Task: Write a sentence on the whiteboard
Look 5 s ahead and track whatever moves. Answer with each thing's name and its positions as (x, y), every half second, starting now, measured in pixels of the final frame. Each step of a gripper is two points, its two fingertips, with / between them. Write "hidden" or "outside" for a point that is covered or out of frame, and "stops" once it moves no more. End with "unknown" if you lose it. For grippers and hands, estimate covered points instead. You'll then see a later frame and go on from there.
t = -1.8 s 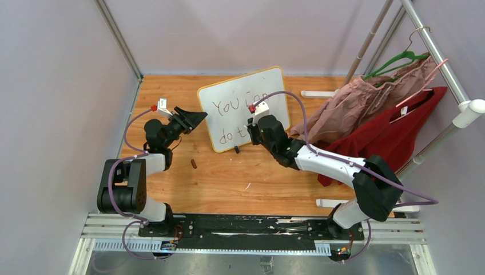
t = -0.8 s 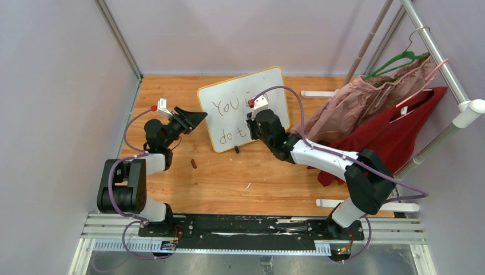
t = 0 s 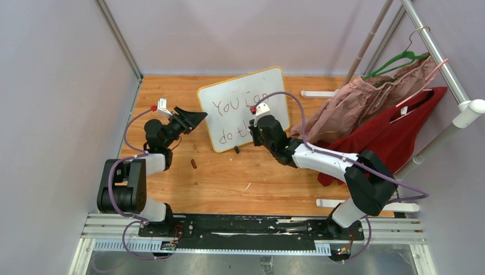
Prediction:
white marker pen: (252, 128) (252, 131) (252, 130) (252, 127) (253, 126) (254, 125) (255, 127) (258, 129) (261, 124) stops
robot's right gripper: (252, 131)/(254, 130) (253, 135)/(255, 134) (252, 133)/(254, 132) (252, 130)/(254, 129) (253, 129)/(254, 128) (255, 129)/(257, 128) (256, 131)/(258, 130) (259, 133)/(261, 132) (261, 125)/(263, 125) stops

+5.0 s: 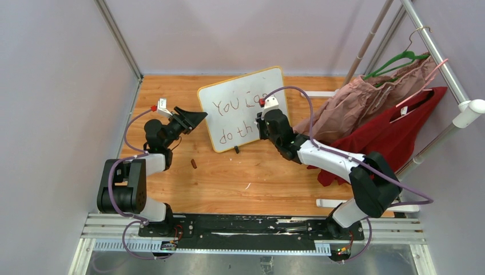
white marker pen: (258, 122) (260, 122) (260, 125) (261, 127) (261, 127) (261, 127) (261, 128) (263, 130) (268, 124) stops
robot's right gripper: (259, 124)/(261, 124) (260, 123)/(262, 123) (260, 125)/(262, 124) (260, 128)/(262, 127) (260, 128)/(262, 127) (260, 128)/(262, 127) (261, 129)/(262, 129) (262, 133)/(264, 133) (270, 123)/(272, 123) (267, 122)/(269, 122) (266, 122)/(268, 122)

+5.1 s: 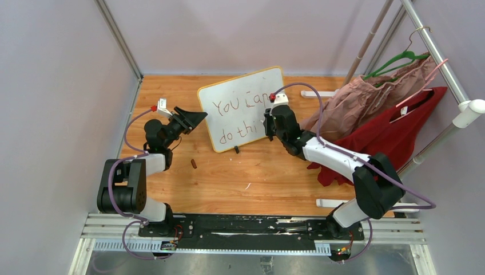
white marker pen: (266, 121) (265, 123) (266, 124) (268, 125) (269, 126) (268, 128) (267, 128) (269, 128) (278, 133) (278, 132) (278, 128)
robot's right gripper: (265, 122)/(267, 122) (263, 124)/(265, 123) (265, 126)/(267, 125) (268, 126)/(270, 126) (269, 127)/(271, 127) (268, 130)/(270, 130) (265, 131)/(267, 130) (267, 129)/(269, 129) (278, 134)/(280, 134) (277, 132)/(279, 131) (278, 128)/(280, 128)

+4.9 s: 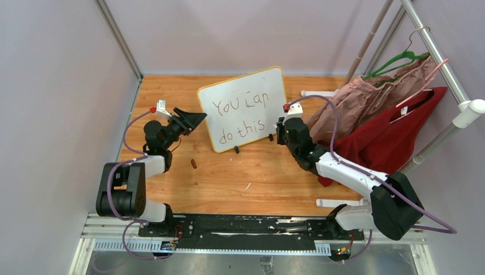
white marker pen: (278, 128) (275, 128) (275, 128) (274, 128) (274, 128) (279, 127) (279, 139) (278, 152) (277, 156) stops
robot's left gripper: (202, 117)/(206, 113) (202, 117)/(206, 113) (202, 117)/(206, 113) (202, 118)/(206, 114) (202, 117)/(206, 113) (200, 119)/(205, 114) (177, 127)/(189, 118) (169, 162)/(187, 149) (178, 165)/(196, 156) (183, 165)/(197, 158) (186, 163)/(198, 157)
robot's right gripper: (278, 128)/(280, 128) (276, 129)/(278, 129) (274, 128)/(276, 128) (274, 129)/(276, 129) (274, 129)/(276, 129) (278, 126)/(280, 126) (278, 139)/(279, 138) (275, 154)/(277, 153) stops

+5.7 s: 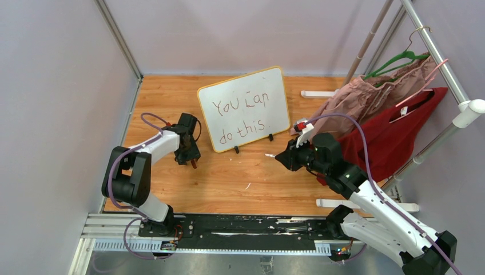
white marker pen: (277, 157) (278, 157) (279, 157) (280, 157) (280, 157) (280, 157) (280, 157) (280, 157) (281, 157) (280, 156) (272, 148)
dark red marker cap: (194, 163) (194, 163) (194, 163) (194, 163) (194, 163) (194, 163) (194, 163) (194, 164) (191, 165) (188, 157) (191, 132)
robot's left gripper: (186, 163)/(195, 159) (187, 163)/(196, 159) (188, 163)/(196, 160) (189, 163)/(195, 160) (189, 164)/(198, 160) (188, 167)/(197, 163) (189, 167)/(197, 163) (190, 166)/(195, 163) (191, 165)/(193, 164) (185, 159)/(187, 158) (196, 130)/(198, 129)
robot's right gripper: (276, 156)/(278, 155) (278, 156)/(279, 155) (278, 156)/(279, 155) (278, 157)/(280, 156) (278, 157)/(280, 156) (279, 157)/(280, 156) (279, 157)/(281, 156) (279, 157)/(281, 156) (279, 157)/(281, 156) (280, 155)/(281, 155) (271, 148)/(272, 146)

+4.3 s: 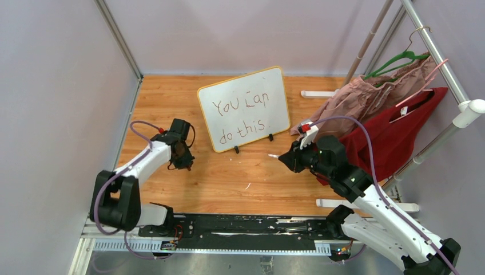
white marker pen: (281, 157) (279, 153) (260, 138) (241, 123) (232, 121) (228, 119) (227, 118) stops
dark red marker cap: (188, 166) (187, 140) (197, 118) (207, 95) stops
robot's left gripper: (187, 166)/(189, 165) (187, 140)/(189, 139) (207, 115)/(209, 114) (208, 94)/(208, 93) (206, 88)/(205, 87) (206, 88)/(205, 87) stops
robot's right gripper: (280, 157)/(281, 156) (278, 152)/(279, 151) (250, 136)/(252, 135) (239, 124)/(241, 122) (229, 125)/(232, 123) (227, 122)/(230, 120) (224, 120)/(227, 118) stops

